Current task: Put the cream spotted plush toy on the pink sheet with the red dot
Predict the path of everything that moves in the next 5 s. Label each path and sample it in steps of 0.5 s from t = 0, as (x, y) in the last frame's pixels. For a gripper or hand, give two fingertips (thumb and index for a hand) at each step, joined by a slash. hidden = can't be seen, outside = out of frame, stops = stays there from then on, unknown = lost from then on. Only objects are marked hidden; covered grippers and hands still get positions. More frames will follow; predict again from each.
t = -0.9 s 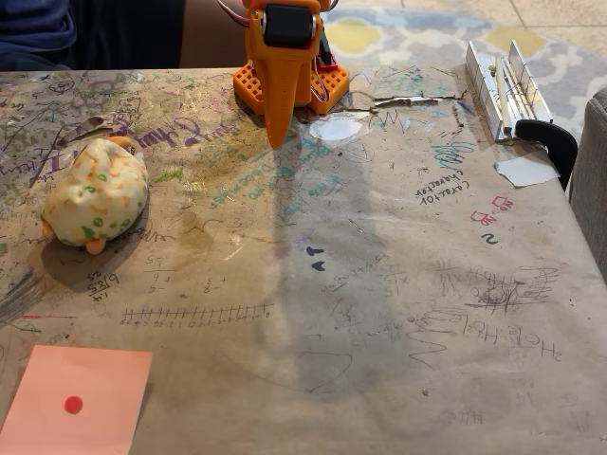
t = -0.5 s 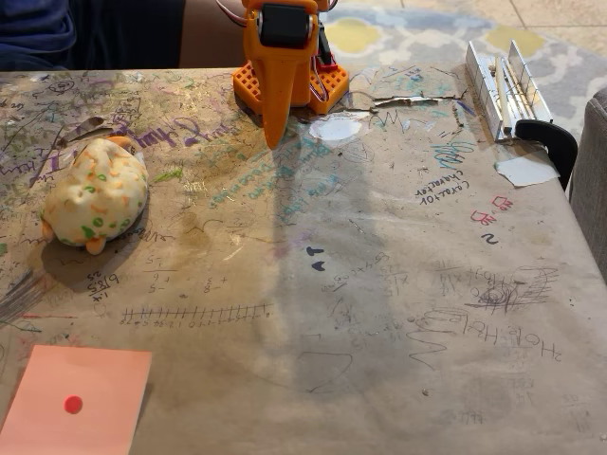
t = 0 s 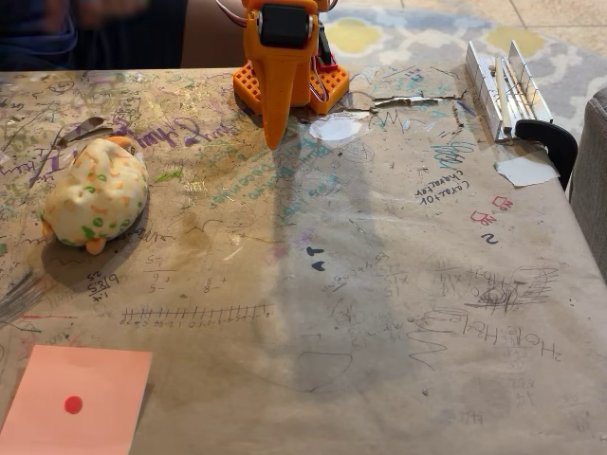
cream spotted plush toy: (96, 193) (96, 193) (96, 193) (96, 193) (96, 193) (96, 193) (94, 198) (95, 200) (94, 200) (88, 185) (179, 69)
orange robot gripper: (272, 149)/(274, 139) (263, 149)/(266, 139) (268, 149)/(271, 139) (129, 117)/(138, 110) (50, 114)/(97, 106) (82, 182)/(129, 152) (72, 207)/(120, 168) (86, 214)/(130, 171) (101, 213)/(143, 169) (89, 190)/(115, 162) outside
human hand: (55, 23)/(87, 24) (226, 54)/(235, 40) (234, 57)/(241, 44) (232, 59)/(241, 45) (233, 57)/(241, 44) (230, 50)/(239, 38) (225, 45)/(236, 31) (223, 41)/(235, 28) (224, 38)/(236, 27) (226, 39)/(236, 28) (232, 39)/(242, 27)

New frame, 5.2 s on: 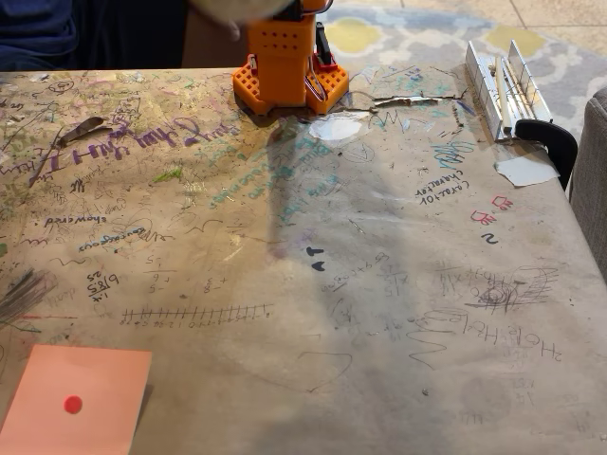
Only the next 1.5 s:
cream spotted plush toy: (239, 0) (178, 139) (117, 277) (81, 360)
human hand: (236, 39)/(247, 26) (235, 39)/(245, 20) (234, 39)/(244, 15) (233, 39)/(243, 11)

